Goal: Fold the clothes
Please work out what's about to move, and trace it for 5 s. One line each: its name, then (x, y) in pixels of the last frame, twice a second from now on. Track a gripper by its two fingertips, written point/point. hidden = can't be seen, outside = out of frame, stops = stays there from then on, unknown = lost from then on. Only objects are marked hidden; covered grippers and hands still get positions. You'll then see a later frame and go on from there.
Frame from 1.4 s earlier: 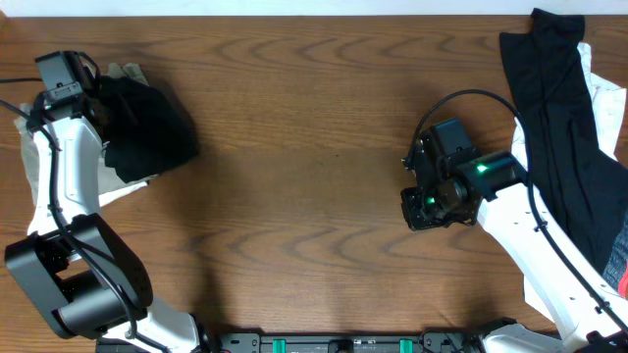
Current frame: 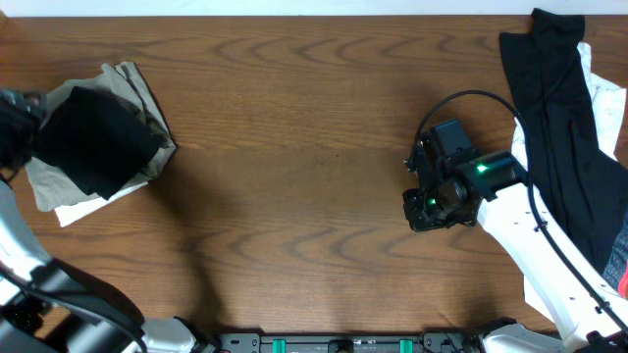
robot's left gripper: (30, 121)/(44, 90) (75, 126)/(83, 100) (91, 142)/(88, 115) (83, 91)/(98, 69) (216, 95)/(261, 96) (217, 133)/(265, 138) (183, 180)/(238, 189) (180, 192)/(236, 199) stops
robot's right gripper: (412, 218)/(419, 217) (413, 220)/(420, 219) (413, 221)/(421, 220) (387, 208)/(434, 202) (387, 164)/(435, 158) (411, 164)/(462, 163) (434, 205)/(490, 204) (440, 225)/(495, 226) (454, 223)/(510, 228) (504, 226)/(564, 240) (490, 189)/(544, 202)

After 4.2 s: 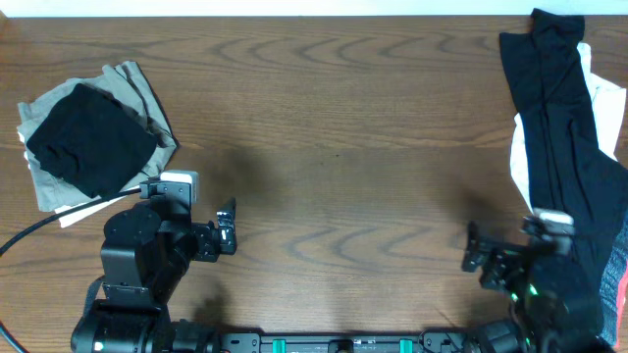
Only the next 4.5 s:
robot's left gripper: (180, 192)/(236, 199) (180, 192)/(236, 199) (180, 192)/(236, 200) (180, 192)/(236, 199) (180, 192)/(236, 199) (178, 193)/(234, 201) (174, 212)/(229, 216) (184, 196)/(236, 200) stops
robot's right gripper: (474, 223)/(531, 233) (505, 214)/(564, 230) (472, 192)/(524, 200) (467, 193)/(519, 198) stops

